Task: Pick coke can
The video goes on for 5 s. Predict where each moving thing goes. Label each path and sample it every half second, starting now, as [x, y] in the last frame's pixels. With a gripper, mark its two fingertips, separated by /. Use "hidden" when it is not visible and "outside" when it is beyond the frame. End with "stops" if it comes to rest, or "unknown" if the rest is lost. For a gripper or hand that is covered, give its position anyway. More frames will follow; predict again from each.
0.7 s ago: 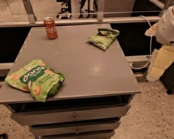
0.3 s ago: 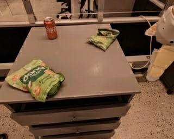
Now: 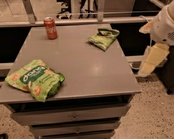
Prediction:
red coke can: [51, 28] [51, 28] [51, 28] [51, 28] [51, 28] [51, 28] [51, 28] [51, 28] [51, 28] [52, 25] [52, 21]
robot gripper with yellow fingers: [141, 75]/[140, 31] [111, 65]/[110, 28] [90, 58]/[90, 26] [73, 52]/[77, 24] [57, 46]/[63, 23] [45, 41]/[55, 22] [40, 36]/[50, 21] [40, 32]/[48, 22] [43, 31]/[48, 23] [47, 26]/[50, 22] [47, 23]/[50, 18]

